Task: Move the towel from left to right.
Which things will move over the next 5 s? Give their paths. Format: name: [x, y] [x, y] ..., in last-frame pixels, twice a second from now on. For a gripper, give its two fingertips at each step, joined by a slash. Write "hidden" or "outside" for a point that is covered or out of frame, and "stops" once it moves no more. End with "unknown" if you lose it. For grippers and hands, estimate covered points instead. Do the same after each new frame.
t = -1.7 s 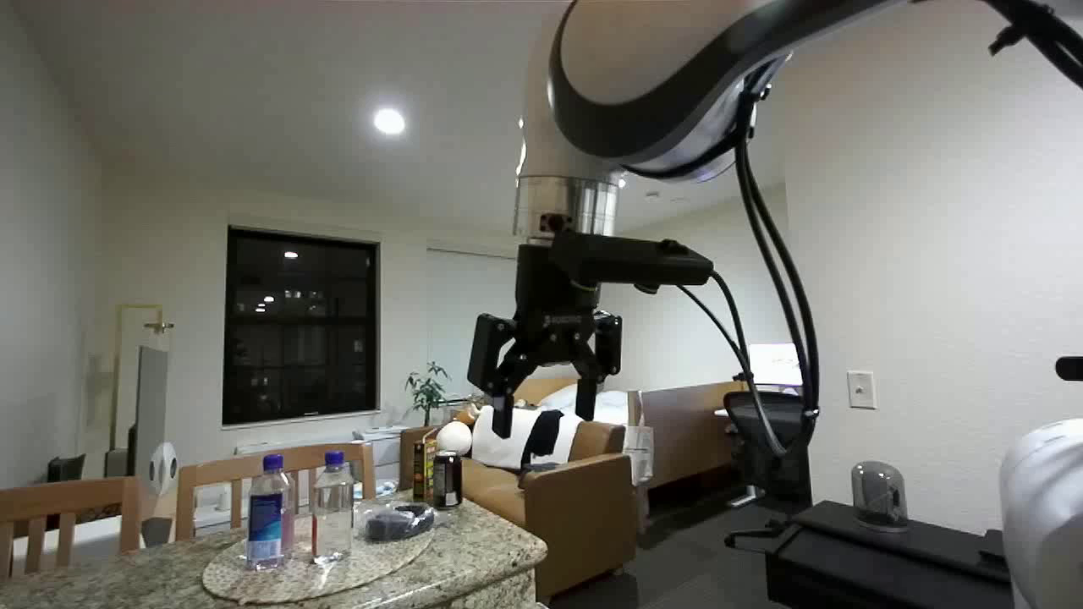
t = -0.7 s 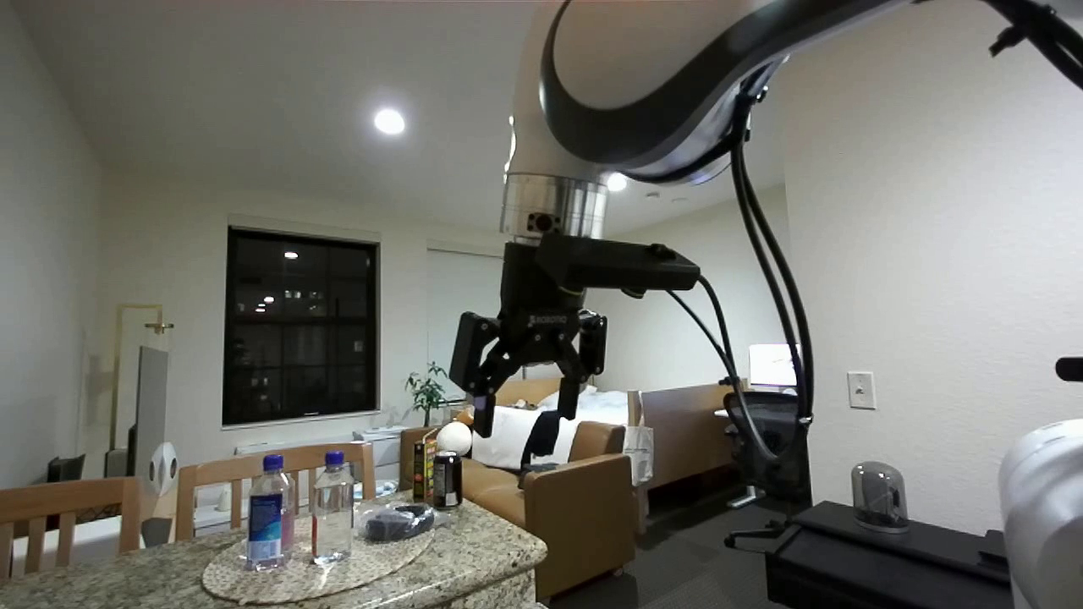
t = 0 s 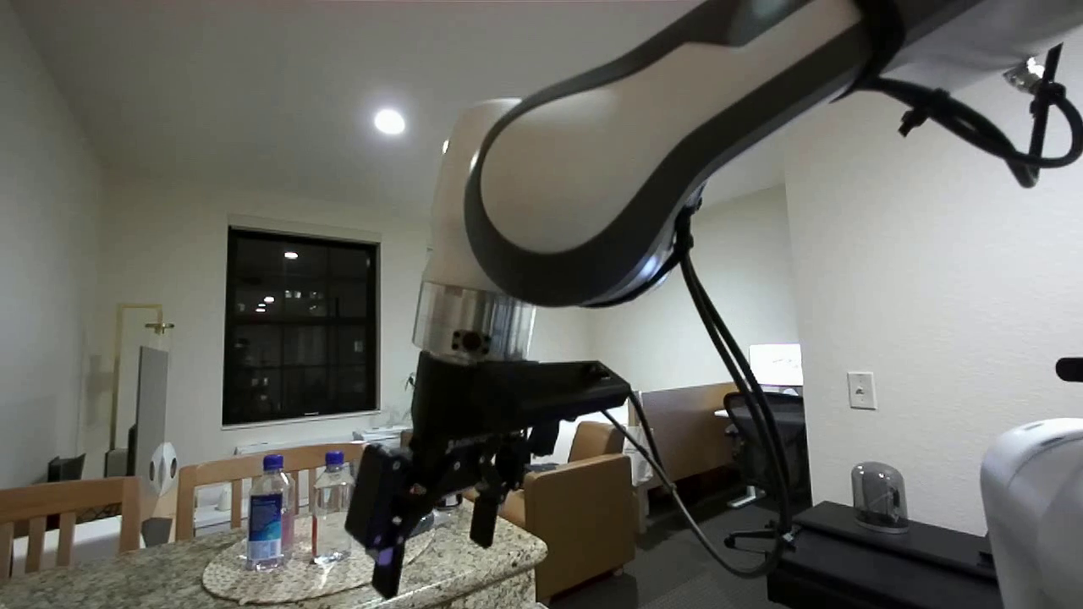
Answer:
gripper: [477, 544]/[388, 588] [462, 574]/outside [451, 559]/[367, 603] [426, 587]/outside outside outside outside outside outside outside outside

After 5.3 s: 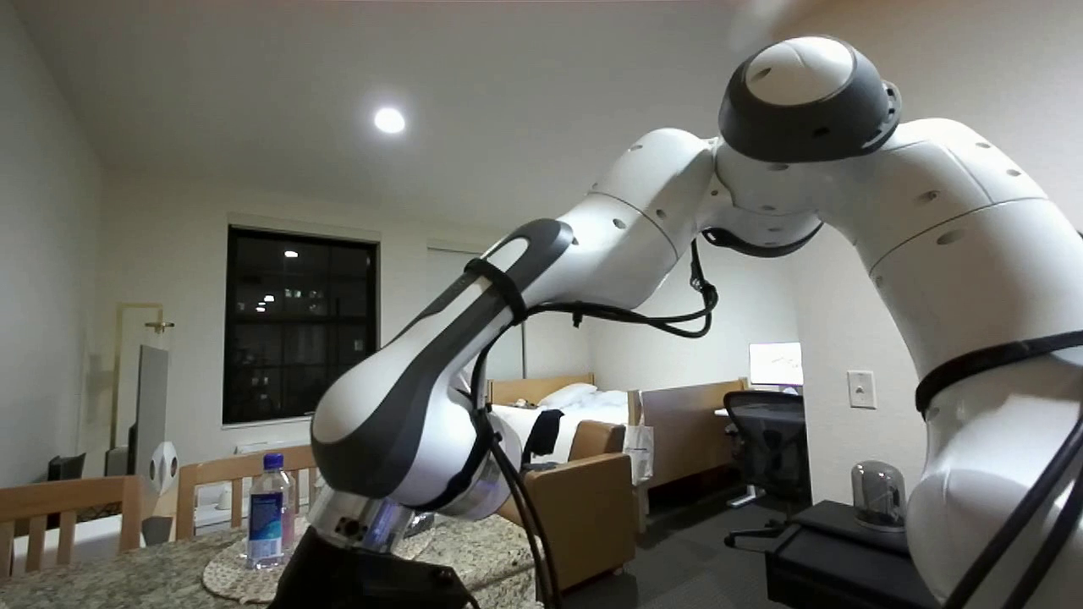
gray towel: hidden hidden [428, 597] [456, 566] [479, 564] [421, 584] [408, 594] [467, 599] [511, 569] [568, 580] [604, 601]
gripper: outside outside [402, 592]/[393, 592] [433, 512]/[425, 511] [465, 512]/[457, 510] [390, 560]/[381, 559] [374, 578]/[366, 578] [458, 593]/[451, 594] [494, 521]/[486, 523] [562, 557]/[554, 559] outside

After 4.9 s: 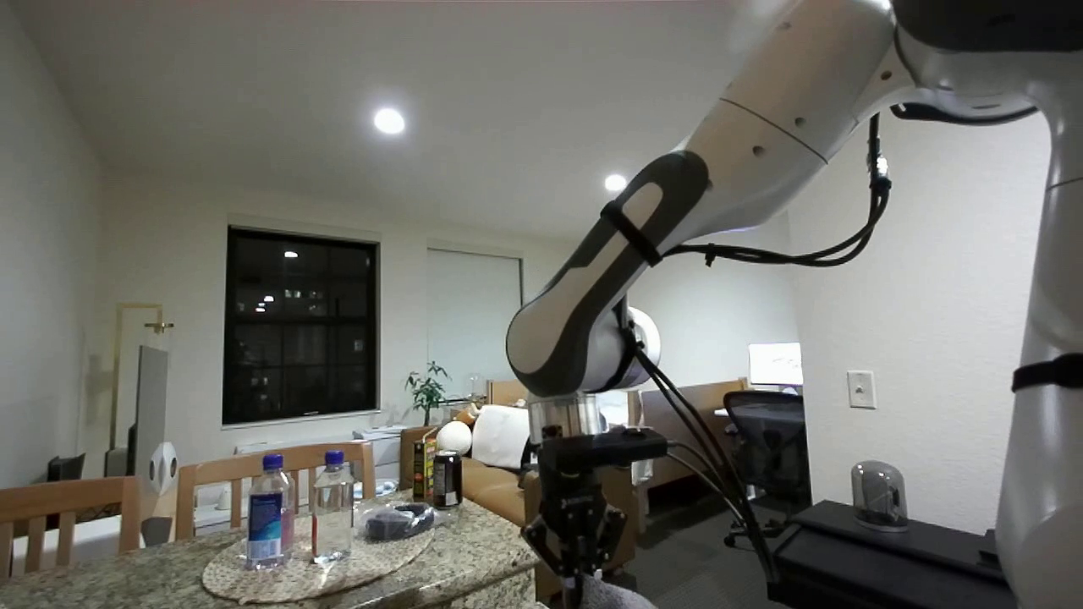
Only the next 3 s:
gray towel: [611, 601] [560, 604] hidden hidden hidden hidden hidden
gripper: [590, 607]/outside outside outside outside outside [479, 562]/[417, 576] [459, 562]/[388, 585]

